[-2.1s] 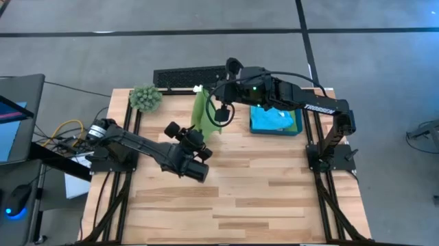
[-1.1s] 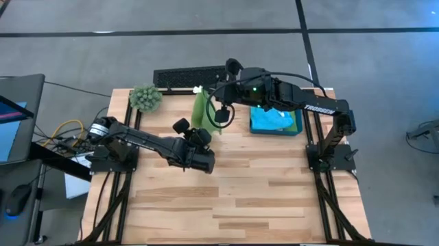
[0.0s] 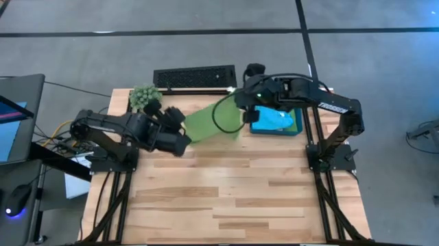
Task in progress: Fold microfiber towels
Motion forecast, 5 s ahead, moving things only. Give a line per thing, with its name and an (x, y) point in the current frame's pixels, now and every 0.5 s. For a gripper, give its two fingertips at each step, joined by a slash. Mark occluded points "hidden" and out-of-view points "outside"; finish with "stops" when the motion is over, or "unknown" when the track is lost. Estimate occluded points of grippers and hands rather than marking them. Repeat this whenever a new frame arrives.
green microfiber towel: (213, 121) (210, 107) (203, 95) (213, 123) (213, 141) (213, 149) (213, 146) (213, 144) stops
robot's left gripper: (181, 116)/(181, 116) (172, 91)/(172, 91) (170, 75)/(170, 75) (180, 119)/(180, 119) (178, 156)/(178, 156) (180, 179)/(180, 179) (178, 158)/(178, 158) (178, 139)/(178, 139) (179, 134)/(179, 135) (178, 131)/(182, 135) (170, 138)/(175, 143)
robot's right gripper: (236, 90)/(236, 90) (246, 83)/(246, 83) (242, 74)/(242, 74) (243, 116)/(243, 116) (249, 145)/(249, 144) (251, 165)/(251, 165) (243, 139)/(243, 139) (238, 129)/(238, 129) (240, 126)/(240, 125) (240, 128)/(240, 121) (247, 147)/(244, 140)

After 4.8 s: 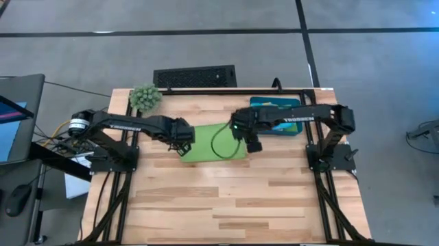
green microfiber towel: (213, 142) (213, 142) (213, 142) (213, 142) (213, 142) (213, 141) (210, 145) (205, 145) (203, 145) stops
robot's left gripper: (174, 134)/(179, 140) (166, 141)/(171, 147) (166, 142)/(171, 147) (166, 142)/(171, 147) (166, 143)/(171, 149) (166, 144)/(171, 149) (166, 144)/(171, 149) (166, 144)/(172, 150) (166, 144)/(172, 149) (188, 153)/(191, 160) (193, 151)/(196, 157)
robot's right gripper: (246, 136)/(244, 128) (246, 160)/(242, 154) (240, 161)/(237, 155) (241, 159)/(238, 153) (240, 154)/(239, 150) (243, 149)/(243, 148) (229, 144)/(229, 144) (214, 141)/(214, 141) (201, 144)/(201, 144) stops

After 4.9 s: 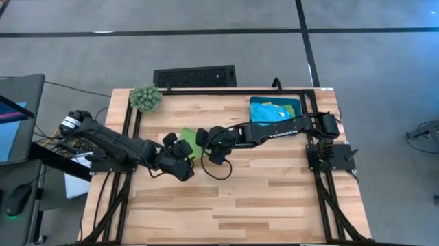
green microfiber towel: (200, 145) (200, 145) (200, 145) (200, 146) (200, 146) (201, 144) (193, 142) (186, 143) (180, 146) (179, 149) (189, 157)
robot's left gripper: (191, 149)/(195, 156) (196, 145)/(199, 151) (199, 145)/(201, 151) (202, 149)/(202, 150) (202, 152)/(202, 152) (200, 151)/(200, 151) (185, 142)/(185, 142) (174, 144)/(174, 144) (165, 155)/(165, 155) (167, 157)/(167, 157) (204, 162)/(204, 162)
robot's right gripper: (201, 143)/(200, 143) (200, 142)/(200, 142) (200, 140)/(200, 140) (200, 138)/(199, 137) (201, 137)/(198, 136) (213, 119)/(211, 115) (230, 110)/(230, 104) (231, 111)/(231, 105) (232, 112)/(232, 106) (229, 123)/(228, 117) (235, 118)/(234, 112)

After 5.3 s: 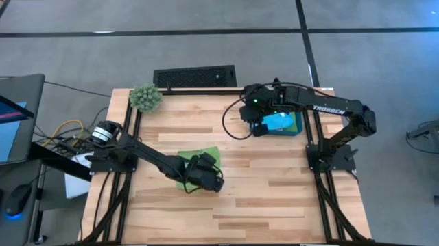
green microfiber towel: (198, 168) (204, 169) (201, 170) (200, 178) (198, 187) (197, 189) (196, 190) stops
robot's left gripper: (219, 171)/(219, 171) (221, 164)/(221, 164) (214, 162)/(214, 162) (209, 179)/(209, 179) (198, 203)/(198, 203) (191, 207)/(191, 207) stops
robot's right gripper: (243, 117)/(242, 111) (244, 117)/(243, 111) (246, 118)/(245, 112) (243, 128)/(241, 123) (235, 141)/(232, 136) (224, 171)/(220, 168) (208, 191)/(204, 187) (207, 181)/(204, 177) (211, 187)/(209, 183) (213, 189)/(210, 185) (211, 190)/(209, 187)

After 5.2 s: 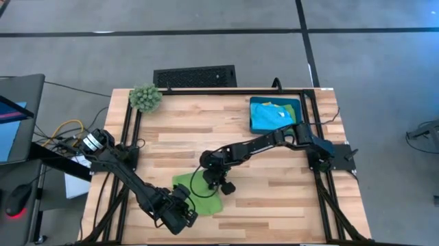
green microfiber towel: (197, 193) (198, 192) (198, 191) (198, 191) (197, 191) (197, 190) (192, 189) (190, 189) stops
robot's left gripper: (188, 208)/(188, 208) (187, 207)/(187, 207) (186, 205)/(186, 205) (186, 205)/(186, 205) (186, 205)/(186, 205) (187, 204)/(187, 204) (181, 202)/(181, 202) (181, 203)/(181, 203) (176, 205)/(182, 208) (165, 201)/(172, 203) (168, 197)/(174, 199)
robot's right gripper: (210, 189)/(210, 188) (209, 187)/(209, 187) (208, 184)/(208, 184) (209, 186)/(208, 185) (211, 187)/(210, 186) (209, 189)/(209, 189) (202, 178)/(202, 178) (201, 175)/(201, 175) (201, 175)/(201, 175) (203, 175)/(203, 175) (205, 180)/(205, 180)

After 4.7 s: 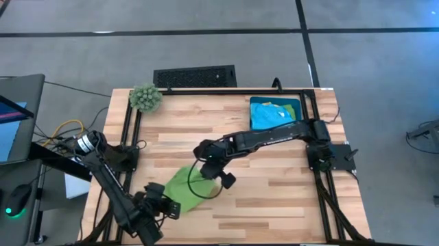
robot's left gripper: (166, 199)/(173, 201) (168, 197)/(174, 199) (177, 207)/(182, 211) (178, 200)/(182, 205) (184, 200)/(188, 205) (183, 203)/(183, 203) (168, 200)/(168, 200) (165, 193)/(165, 193) (162, 191)/(167, 194) (161, 195)/(168, 199) (158, 211)/(165, 214)
robot's right gripper: (204, 177)/(204, 177) (205, 180)/(205, 180) (206, 180)/(205, 180) (205, 178)/(205, 177) (206, 178)/(206, 177) (202, 176)/(202, 176) (191, 167)/(191, 167) (187, 160)/(186, 159) (189, 159)/(186, 156) (201, 160)/(199, 156) (205, 174)/(200, 167)

